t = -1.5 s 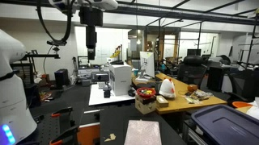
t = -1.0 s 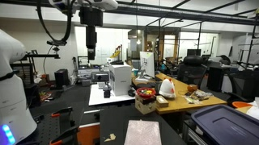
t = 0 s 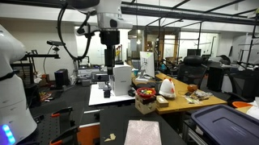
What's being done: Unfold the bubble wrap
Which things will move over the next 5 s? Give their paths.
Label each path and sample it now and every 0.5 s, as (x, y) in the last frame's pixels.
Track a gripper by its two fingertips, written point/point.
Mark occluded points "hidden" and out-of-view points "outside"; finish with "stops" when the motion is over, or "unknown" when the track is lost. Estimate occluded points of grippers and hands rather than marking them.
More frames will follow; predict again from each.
gripper: (111, 74)/(112, 67) (127, 96)/(129, 86) (142, 114)/(142, 102) (153, 138)/(149, 121) outside/(146, 130) outside/(140, 134) outside/(142, 139) outside/(149, 135) outside/(151, 130) outside/(148, 131) outside/(149, 132)

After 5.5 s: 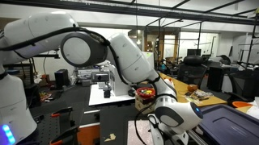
pink bubble wrap: (144, 135) (144, 135) (144, 135) (144, 134) (143, 134) (143, 133) (143, 133) (143, 132) (142, 132) stops
gripper: outside/(149, 132) outside/(145, 134) outside/(143, 133) outside/(143, 131) (146, 143)/(143, 129) (145, 143)/(142, 128) (145, 143)/(141, 128) (146, 143)/(142, 129) (143, 140)/(139, 127) (140, 135)/(139, 129) (139, 128)/(139, 128)

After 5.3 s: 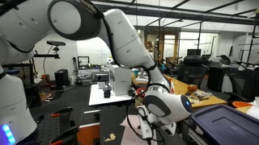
pink bubble wrap: (140, 133) (138, 138) (140, 143) (141, 139) (134, 135) (129, 133) (127, 133) (128, 135) (129, 137) stops
gripper: (139, 128)/(139, 128) (138, 142)/(138, 141) outside (139, 129)/(139, 129) (129, 104)/(129, 104) (122, 106)/(122, 106) (118, 108)/(118, 108) (114, 103)/(112, 103) (122, 101)/(115, 99) (133, 115)/(122, 109) (132, 125)/(123, 116)

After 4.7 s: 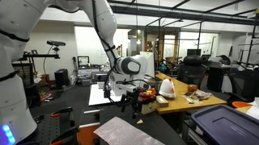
pink bubble wrap: (129, 137) (129, 137) (129, 137) (129, 137) (132, 137) (136, 136) (140, 137) stops
gripper: (133, 118)/(123, 112) (133, 130)/(126, 120) (141, 143)/(139, 130) outside/(144, 139) outside/(149, 143) outside outside outside outside/(144, 134) (135, 116)/(136, 107) (132, 93)/(129, 89)

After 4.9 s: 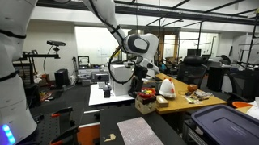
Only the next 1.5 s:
gripper: (134, 98)/(131, 93) (128, 83)/(125, 80) (128, 74)/(124, 71) (128, 63)/(123, 60)

